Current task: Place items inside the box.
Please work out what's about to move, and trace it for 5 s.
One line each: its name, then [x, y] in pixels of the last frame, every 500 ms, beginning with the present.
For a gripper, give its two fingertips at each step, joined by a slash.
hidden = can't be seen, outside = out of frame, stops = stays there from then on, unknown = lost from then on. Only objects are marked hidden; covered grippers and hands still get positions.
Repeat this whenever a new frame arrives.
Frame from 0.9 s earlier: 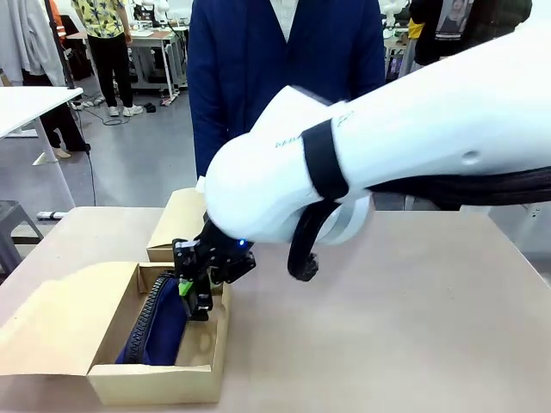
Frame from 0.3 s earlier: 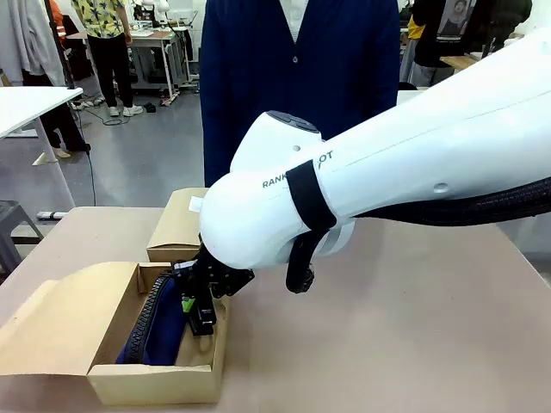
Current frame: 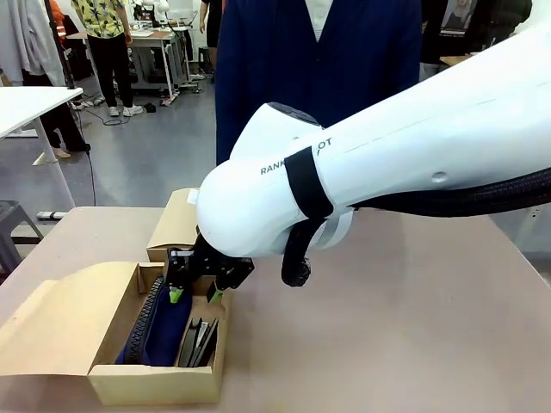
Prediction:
robot's left gripper: outside outside outside outside outside outside [10, 200]/[17, 207] [66, 222]/[69, 192] [73, 222]/[78, 197] [52, 260]/[51, 234] [37, 265]/[31, 242]
robot's right gripper: [216, 299]/[167, 296] [212, 279]/[163, 266] [365, 221]/[338, 180] [522, 249]/[522, 196] [530, 271]/[529, 221] [528, 266]/[528, 215] stops

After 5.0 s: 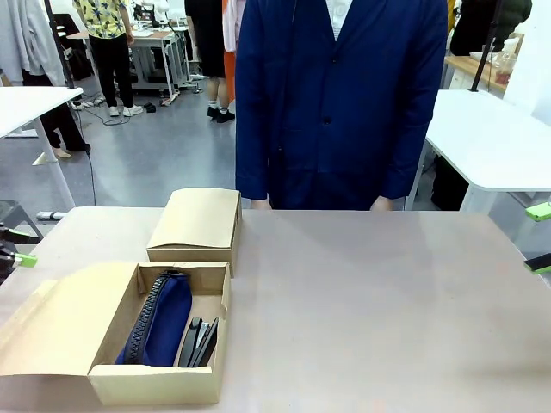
black stapler: [199, 345] [203, 346] [208, 347] [213, 348] [213, 348] [213, 348] [213, 348] [213, 348] hidden hidden hidden
cardboard box with hinged lid: [127, 333] [130, 334] [132, 335] [134, 336] [134, 326] [134, 317] [152, 313] [168, 320] [176, 326] [177, 331] [178, 332]
blue zippered pencil case: [158, 323] [163, 324] [167, 324] [171, 325] [171, 325] [171, 325] [171, 325] [171, 325] hidden hidden hidden
robot's left gripper: [37, 265]/[31, 242] [28, 306]/[30, 274] [42, 306]/[48, 274] [47, 303]/[54, 273] [52, 283]/[59, 254] [55, 234]/[59, 205] [95, 213]/[103, 183] [131, 255]/[151, 222] [147, 290]/[175, 256] [176, 318]/[200, 283] [188, 320]/[209, 284]

